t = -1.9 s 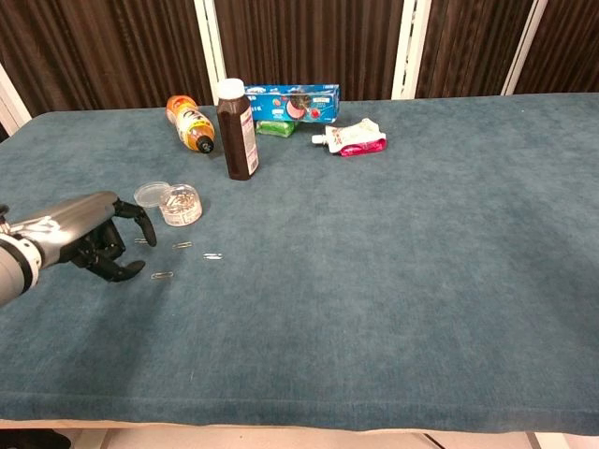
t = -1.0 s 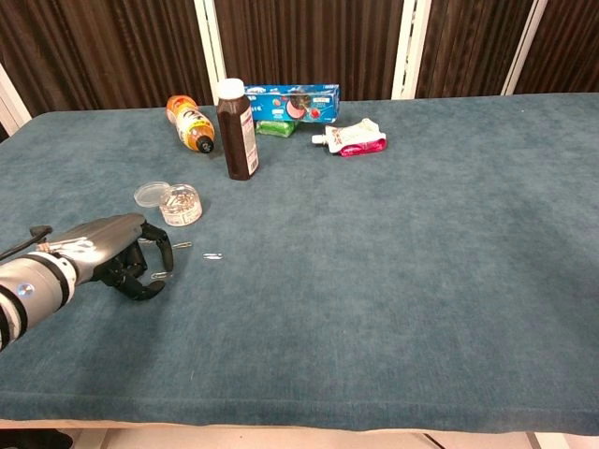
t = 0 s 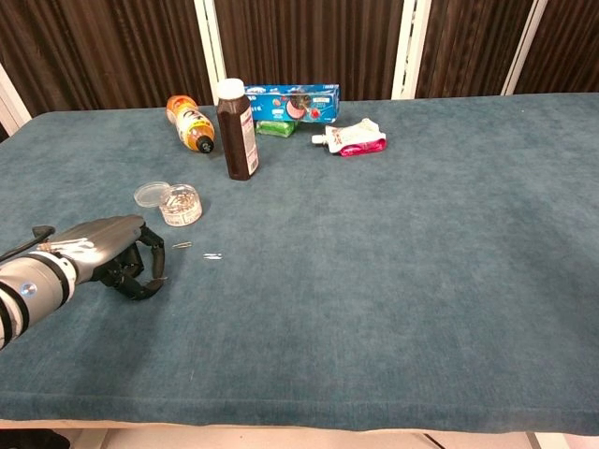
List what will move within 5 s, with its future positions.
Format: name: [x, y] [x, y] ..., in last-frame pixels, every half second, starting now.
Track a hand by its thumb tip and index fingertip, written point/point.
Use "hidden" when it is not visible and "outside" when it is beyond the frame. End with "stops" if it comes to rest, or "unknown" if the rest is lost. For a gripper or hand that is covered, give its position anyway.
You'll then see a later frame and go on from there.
silver paper clip: [159, 279] [151, 266] [162, 185] [179, 185] [181, 198] hidden hidden hidden hidden hidden hidden
silver paper clip: [212, 256] [212, 256] [212, 256] [212, 256] [212, 256] [212, 256] [212, 256] [212, 256] [212, 258] [208, 261] [194, 234]
left robot hand: [161, 281]/[158, 277] [153, 268]/[151, 264] [162, 186]/[160, 181] [180, 188]/[177, 183] [179, 195]/[184, 184] [190, 210]/[197, 198] [197, 254]/[203, 242] [208, 262]/[212, 251] [210, 261]/[210, 256] [206, 264]/[204, 260] [192, 237]/[191, 232]

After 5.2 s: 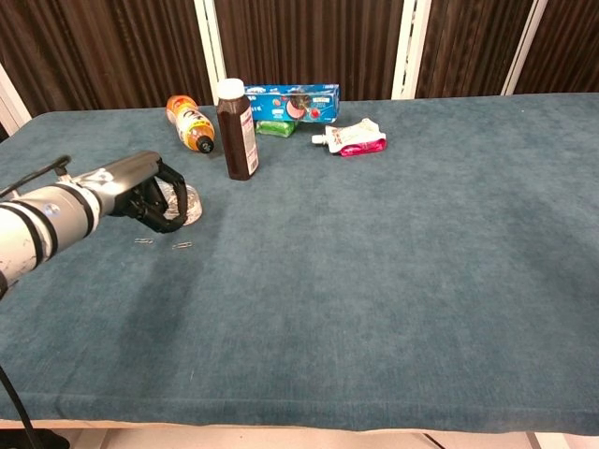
silver paper clip: [185, 216] [171, 181] [170, 191] [176, 195] hidden hidden hidden hidden hidden hidden hidden
silver paper clip: [182, 245] [182, 245] [182, 245] [182, 245] [182, 245] [182, 245] [182, 245] [182, 245] [181, 247] [180, 246] [176, 225]
left robot hand: [184, 218]/[183, 213] [169, 184]/[168, 181] [168, 195]/[168, 190] [171, 201]/[176, 193] [171, 223]/[177, 209] [170, 249]/[174, 235] [176, 250]/[179, 238] [178, 250]/[181, 242] [180, 250]/[182, 245] [179, 248]/[180, 245] [175, 227]/[175, 223]

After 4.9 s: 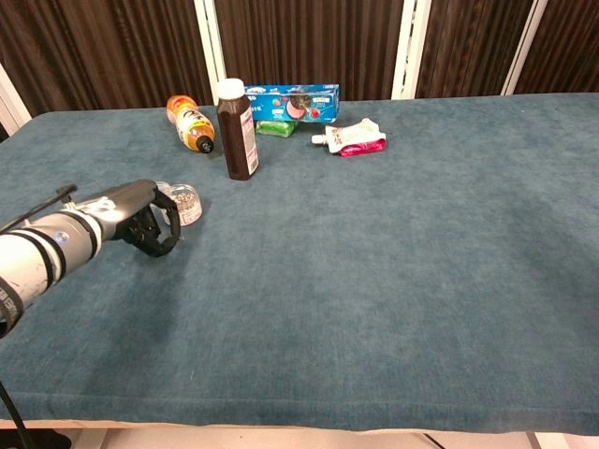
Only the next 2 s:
silver paper clip: [177, 237] [172, 179] [170, 184] [176, 195] hidden
left robot hand: [176, 239]/[176, 235] [171, 181]/[170, 176] [168, 187]/[168, 182] [172, 195]/[174, 186] [155, 180]/[164, 147]

